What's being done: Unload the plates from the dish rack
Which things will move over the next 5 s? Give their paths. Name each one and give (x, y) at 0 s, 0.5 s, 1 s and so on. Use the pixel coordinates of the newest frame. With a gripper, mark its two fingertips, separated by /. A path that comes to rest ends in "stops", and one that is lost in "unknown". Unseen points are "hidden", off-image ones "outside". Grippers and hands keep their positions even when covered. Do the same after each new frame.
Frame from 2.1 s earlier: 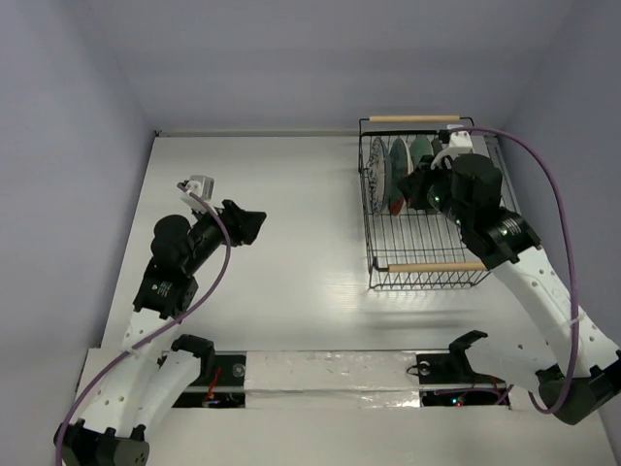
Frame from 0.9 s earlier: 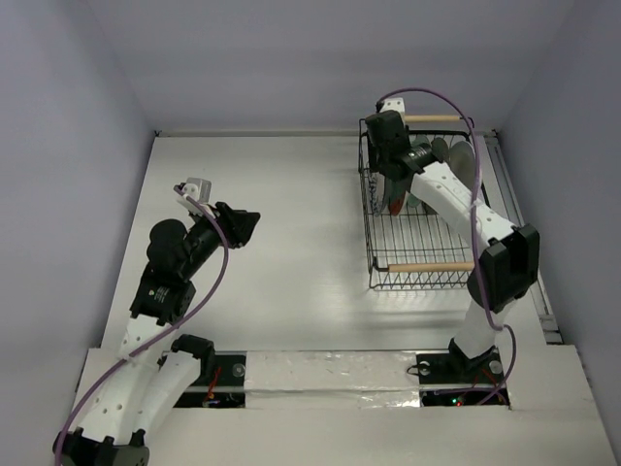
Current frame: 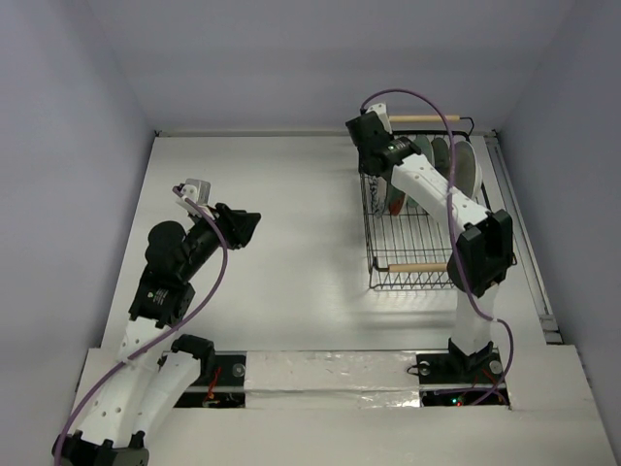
white plate with blue floral rim: (379, 176) (373, 157) (359, 120) (256, 202) (254, 216) (252, 230) stops
red and teal plate: (400, 176) (400, 176) (400, 176) (400, 176) (400, 176) (400, 176) hidden (400, 176) (400, 176) (400, 175) (410, 158)
right gripper: (374, 163)/(379, 164) (376, 153)/(381, 154) (382, 139)/(386, 142) (279, 190)/(282, 194) (272, 207)/(283, 213) (265, 224)/(284, 231) (309, 173)/(318, 191) (366, 162)/(378, 172) (389, 169)/(403, 170) (394, 165)/(401, 166) (411, 156)/(416, 158)

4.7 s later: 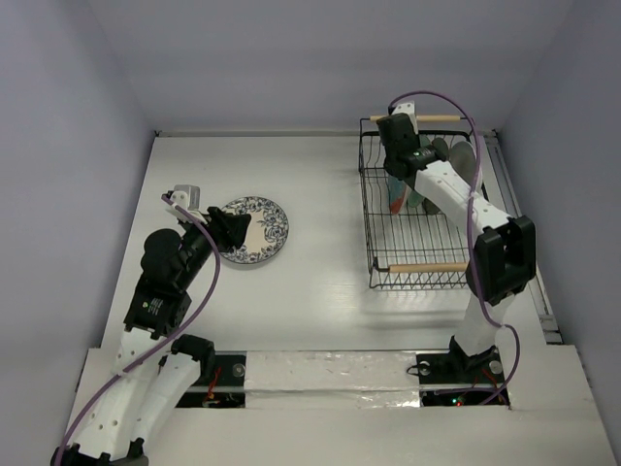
red and teal plate: (400, 174) (417, 147) (329, 156) (279, 200) (258, 222) (258, 226) stops
right gripper: (395, 164)/(401, 165) (422, 151)/(427, 154) (352, 148)/(357, 152) (303, 186)/(307, 191) (281, 209)/(285, 213) (273, 217)/(288, 221) (285, 203)/(301, 212) (353, 173)/(362, 185) (422, 170)/(436, 175) (419, 176)/(430, 178) (422, 177)/(428, 179)

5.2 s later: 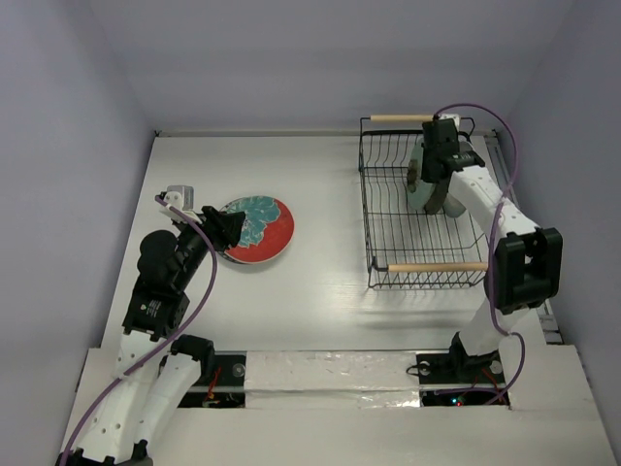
mint green flower plate: (422, 173) (429, 145) (348, 142) (274, 204) (268, 214) (259, 224) stops
right gripper: (423, 178)/(428, 180) (438, 166)/(442, 168) (367, 155)/(372, 160) (293, 207)/(297, 211) (285, 216)/(289, 220) (277, 227)/(280, 231) (267, 232)/(287, 236) (281, 224)/(297, 229) (340, 175)/(340, 196) (423, 169)/(437, 175) (431, 181)/(439, 183)

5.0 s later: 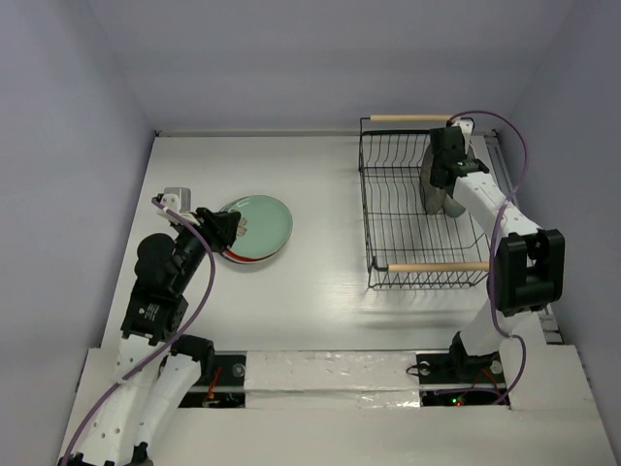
grey reindeer plate: (436, 176) (438, 168) (443, 150) (360, 132) (265, 209) (258, 217) (255, 219) (256, 223) stops
right gripper: (432, 182)/(440, 183) (436, 178)/(441, 180) (446, 170)/(450, 173) (382, 147)/(387, 152) (288, 211)/(291, 215) (278, 220)/(282, 224) (271, 223)/(282, 227) (276, 220)/(290, 229) (295, 207)/(300, 223) (359, 179)/(366, 196) (459, 166)/(478, 174)

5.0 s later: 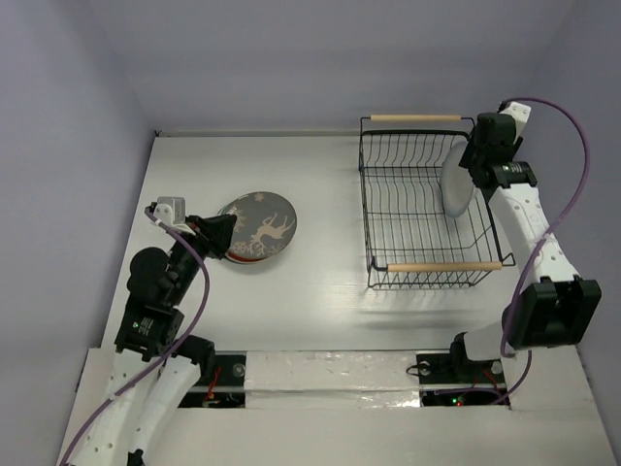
white deep plate with pale blue rim: (461, 179) (461, 178) (461, 178) (459, 175) (452, 170) (428, 157) (320, 193) (261, 221) (257, 222) stops
left gripper: (237, 216)/(235, 220) (241, 218)/(239, 223) (243, 219)/(241, 224) (244, 219)/(242, 224) (244, 219)/(242, 224) (244, 219)/(242, 224) (246, 219)/(244, 224) stops
right gripper: (459, 165)/(478, 174) (460, 175)/(476, 181) (461, 179)/(469, 183) (455, 175)/(461, 178) (460, 170)/(465, 173) (455, 147)/(459, 152) (343, 174)/(348, 178) (281, 201)/(286, 204) (277, 203)/(286, 208) (265, 205)/(292, 216) (274, 190)/(298, 203)

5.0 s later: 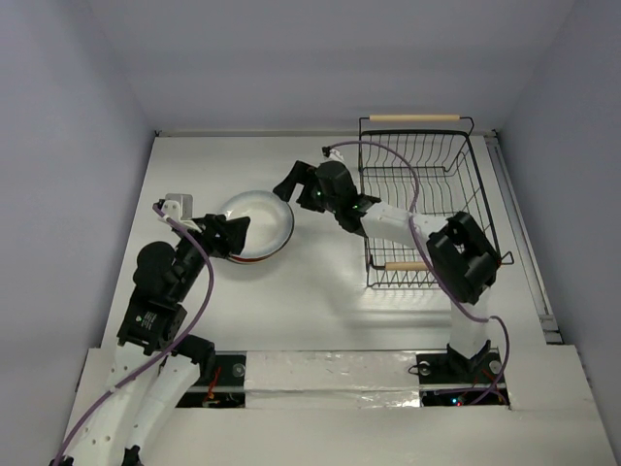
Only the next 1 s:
right gripper: (274, 190)/(298, 203) (315, 158)/(339, 184) (451, 187)/(463, 195)

